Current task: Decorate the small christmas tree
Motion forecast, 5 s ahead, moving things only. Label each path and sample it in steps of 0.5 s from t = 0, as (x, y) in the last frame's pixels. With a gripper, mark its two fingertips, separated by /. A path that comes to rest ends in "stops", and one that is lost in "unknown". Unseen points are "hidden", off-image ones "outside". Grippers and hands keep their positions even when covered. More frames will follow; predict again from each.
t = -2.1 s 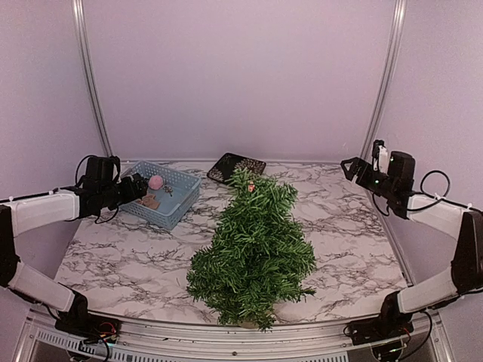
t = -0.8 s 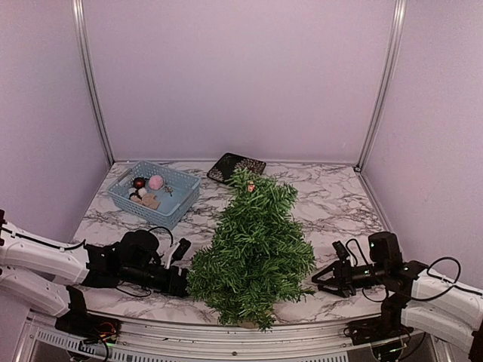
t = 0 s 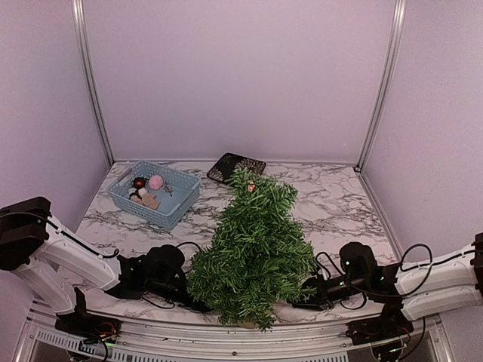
small green Christmas tree: (251, 253) (252, 253) (254, 253) (255, 246) (254, 220) (249, 194) (247, 187) (244, 180) stops
robot's left gripper: (222, 308)/(229, 308) (226, 308)/(232, 308) (230, 308)/(235, 307) (230, 303)/(234, 302) (232, 279)/(236, 278) (230, 242)/(233, 240) (227, 227)/(231, 224) (208, 222)/(217, 215) (188, 211)/(201, 204) (180, 210)/(196, 205) (142, 190)/(159, 181)
robot's right gripper: (287, 301)/(292, 304) (277, 304)/(282, 307) (271, 301)/(275, 304) (271, 298)/(274, 300) (268, 267)/(271, 270) (264, 242)/(267, 245) (259, 228)/(262, 231) (293, 208)/(298, 213) (322, 138)/(329, 146) (308, 116)/(318, 125) (321, 123)/(330, 133)

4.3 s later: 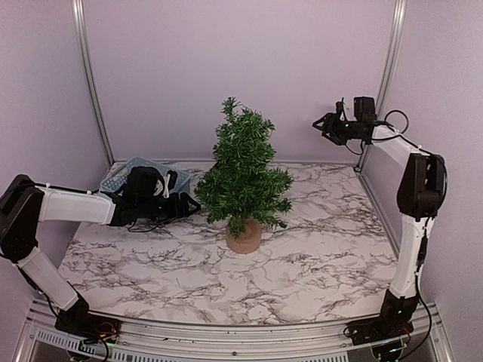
wire string lights with white battery box: hidden hidden hidden (146, 184) (146, 184) (146, 184) (146, 184) (148, 177) (154, 150) (154, 118) (138, 103)
robot's left gripper: (185, 213)/(200, 207) (162, 197)/(179, 190) (128, 180)/(146, 172) (138, 169)/(153, 166) (138, 177)/(149, 177) (142, 180)/(150, 181) (143, 183)/(147, 184) (143, 180)/(143, 180) (139, 134)/(139, 134) (131, 96)/(131, 96) (122, 47)/(122, 47)
robot's right gripper: (313, 126)/(322, 135) (315, 128)/(325, 137) (327, 124)/(336, 131) (316, 159)/(326, 164) (313, 159)/(323, 163) (310, 162)/(319, 166) (309, 164)/(317, 168) (310, 162)/(317, 166) (316, 149)/(323, 152) (322, 138)/(328, 140) (319, 135)/(324, 133)

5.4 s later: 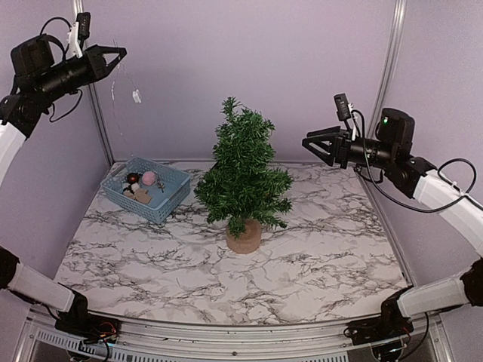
wire string lights with white battery box: (125, 110) (113, 124) (103, 132) (101, 137) (101, 140) (101, 140) (101, 142) (99, 143) (103, 142) (104, 141) (110, 142)
robot's left gripper: (125, 52)/(125, 52) (121, 52)/(121, 52) (115, 45)/(115, 45) (113, 38)/(113, 38) (119, 39)/(119, 39) (120, 40)/(120, 40) (123, 43)/(123, 43) stops
robot's right gripper: (303, 143)/(307, 137) (256, 175)/(260, 161) (214, 219)/(220, 207) (187, 236)/(196, 224) (171, 237)/(182, 222) (163, 231)/(174, 221) (154, 235)/(163, 220) (154, 232)/(161, 221) (170, 233)/(180, 225) (164, 236)/(174, 226) (156, 231)/(162, 225)

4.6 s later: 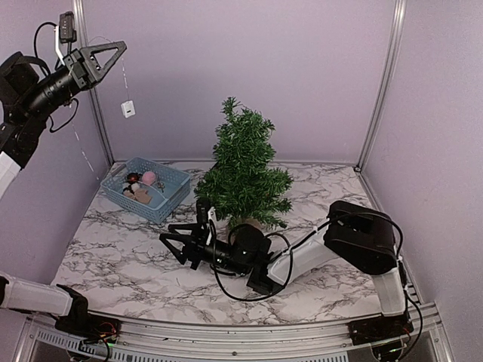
wire string lights with white battery box: (104, 141) (112, 143) (119, 144) (132, 145) (167, 141) (199, 114) (208, 100) (208, 104) (209, 112) (210, 120) (208, 126)
robot's left gripper: (125, 45)/(125, 45) (125, 46)/(125, 46) (126, 51)/(126, 51) (128, 75)/(128, 75) (127, 100)/(127, 100) (126, 73)/(126, 73) (121, 69)/(121, 69) (122, 78)/(122, 78) (128, 101)/(128, 101) (126, 104)/(126, 104) (129, 108)/(129, 108)
robot's right gripper: (162, 237)/(170, 228) (157, 232)/(162, 226) (164, 235)/(164, 234) (198, 198)/(198, 198) (240, 176)/(240, 176) (279, 127)/(279, 127) (288, 115)/(289, 115) (292, 122)/(292, 123) (285, 150)/(285, 150) (288, 145)/(288, 145) (286, 155)/(286, 155)

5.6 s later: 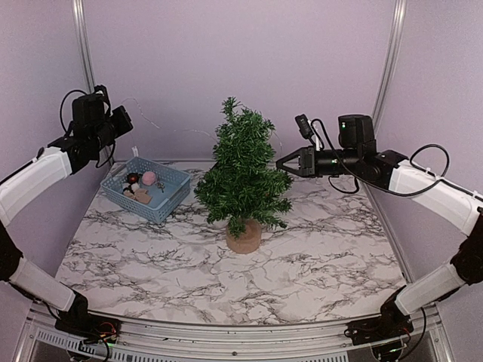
wire string lights with white battery box: (204, 134) (199, 137) (198, 140) (197, 144) (193, 163) (188, 165) (186, 174) (187, 171) (188, 167) (201, 163) (218, 156)
robot's left gripper: (125, 117)/(126, 117) (120, 130)/(120, 130) (125, 135)/(125, 135) (123, 144)/(123, 144) (126, 170)/(126, 171) (108, 182)/(109, 182) (96, 190)/(97, 190) (99, 190)/(99, 190) (110, 165)/(110, 165) (150, 145)/(150, 145) (189, 125)/(189, 125)
robot's right gripper: (277, 165)/(277, 165) (270, 168)/(270, 168) (273, 160)/(280, 160) (275, 160)/(279, 159) (265, 161)/(269, 158) (263, 160)/(267, 157) (258, 159)/(264, 155) (220, 149)/(227, 138) (218, 155)/(228, 139) (231, 141)/(241, 122) (229, 156)/(237, 136)

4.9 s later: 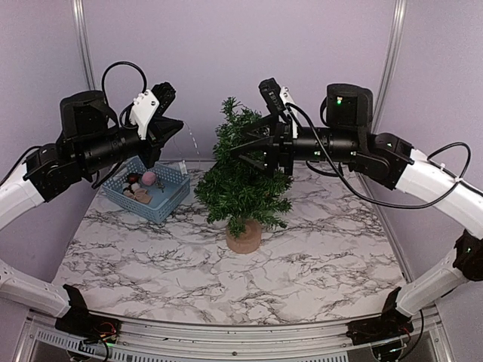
wire string lights with white battery box: (216, 156) (224, 156) (224, 153) (224, 155) (227, 162) (228, 160) (232, 155) (230, 144) (230, 125) (244, 111) (249, 117)
robot's left gripper: (182, 125)/(182, 125) (201, 130)/(202, 130) (203, 126)/(203, 126) (195, 143)/(198, 147) (199, 155)/(204, 163) (204, 168)/(207, 172) (209, 174)/(209, 174) (197, 160)/(197, 160) (192, 100)/(192, 100) (215, 79)/(215, 79) (222, 89)/(222, 89)
robot's right gripper: (231, 154)/(239, 134) (214, 165)/(220, 148) (206, 155)/(207, 155) (223, 141)/(223, 141) (224, 150)/(224, 150) (228, 147)/(228, 147) (231, 144)/(231, 143) (237, 136)/(237, 136) (250, 124)/(250, 124) (267, 109)/(267, 109) (275, 108)/(276, 108)

